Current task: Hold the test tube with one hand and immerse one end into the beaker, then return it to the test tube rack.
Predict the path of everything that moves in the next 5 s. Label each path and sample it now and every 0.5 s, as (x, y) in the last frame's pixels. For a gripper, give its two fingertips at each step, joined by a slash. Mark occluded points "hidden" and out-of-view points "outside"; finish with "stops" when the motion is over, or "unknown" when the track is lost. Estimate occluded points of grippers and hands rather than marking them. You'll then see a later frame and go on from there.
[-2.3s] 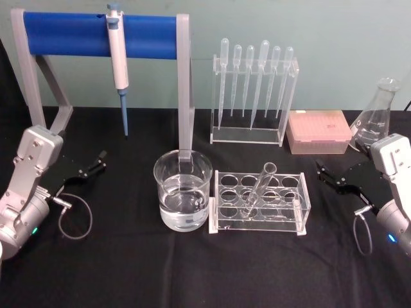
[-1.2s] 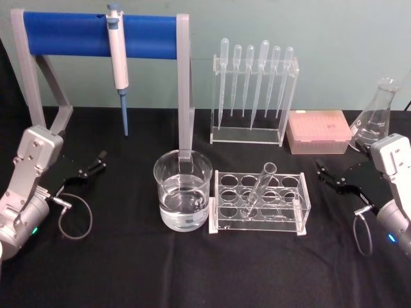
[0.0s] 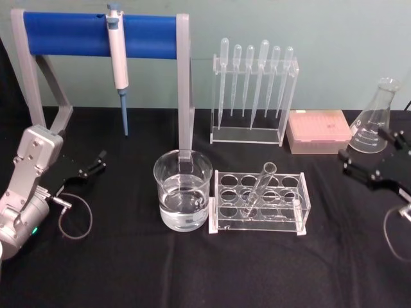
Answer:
glass test tube: (258, 190) (258, 190) (258, 190) (258, 190) (258, 190) (258, 190) (258, 190) (259, 190) (263, 184) (265, 171) (268, 158)
robot's right gripper: (341, 158)/(378, 135) (310, 220)/(335, 184) (277, 223)/(299, 185) (256, 209)/(279, 173) (244, 200)/(268, 166) (243, 198)/(267, 165) (246, 192)/(262, 170) (253, 185)/(259, 177) (258, 178)/(264, 170) (263, 156)/(268, 147) (262, 151)/(267, 141)

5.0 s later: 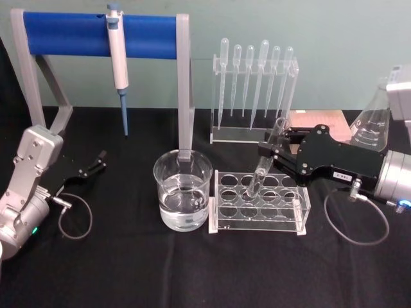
glass test tube: (268, 158) (269, 155) (270, 152) stops
robot's right gripper: (262, 151)/(267, 141) (266, 145)/(270, 136) (265, 143)/(270, 134) stops

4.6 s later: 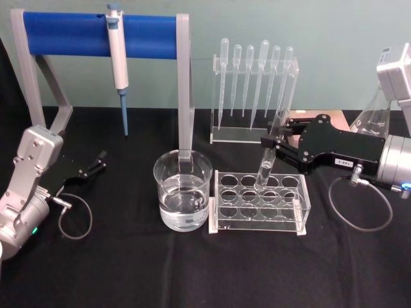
glass test tube: (271, 150) (271, 150) (271, 150) (271, 150) (271, 150) (267, 145) (244, 123) (215, 109) (198, 121) (191, 135) (191, 150)
robot's right gripper: (265, 142)/(270, 133) (265, 142)/(270, 133) (265, 142)/(270, 133) (265, 142)/(270, 133) (265, 142)/(270, 133) (261, 138)/(266, 128) (241, 114)/(246, 104) (206, 101)/(211, 91) (186, 110)/(191, 100) (181, 133)/(185, 124) (180, 148)/(184, 139)

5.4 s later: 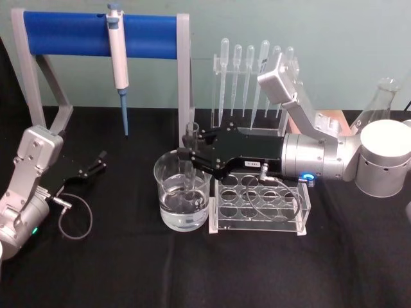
glass test tube: (191, 162) (189, 169) (191, 173) stops
robot's right gripper: (182, 156)/(186, 146) (182, 164)/(185, 155) (182, 169)/(186, 160) stops

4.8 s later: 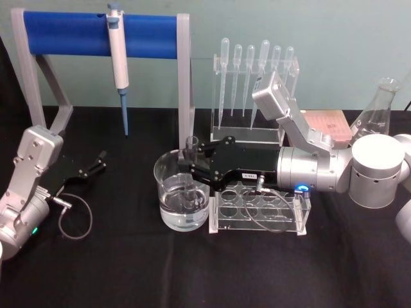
glass test tube: (191, 173) (191, 173) (191, 173) (191, 173) (191, 173) (191, 173) (191, 173) (191, 173) (191, 173) (190, 168) (190, 163)

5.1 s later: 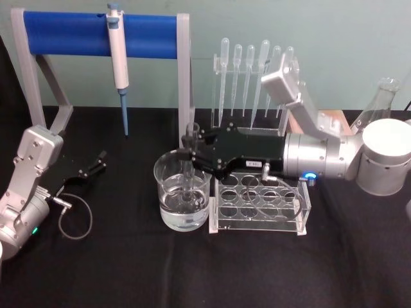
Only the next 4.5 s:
glass test tube: (189, 162) (203, 139) (234, 130) (263, 160) (268, 163) (263, 165) (258, 174) (255, 180) (255, 184) (256, 190)
robot's right gripper: (182, 155)/(185, 146) (187, 121)/(191, 110) (229, 126)/(232, 114) (260, 162)/(264, 151) (264, 156)/(268, 146) (257, 156)/(261, 147) (252, 167)/(256, 157) (248, 175)/(252, 166) (246, 177)/(252, 163) (242, 169)/(257, 136)

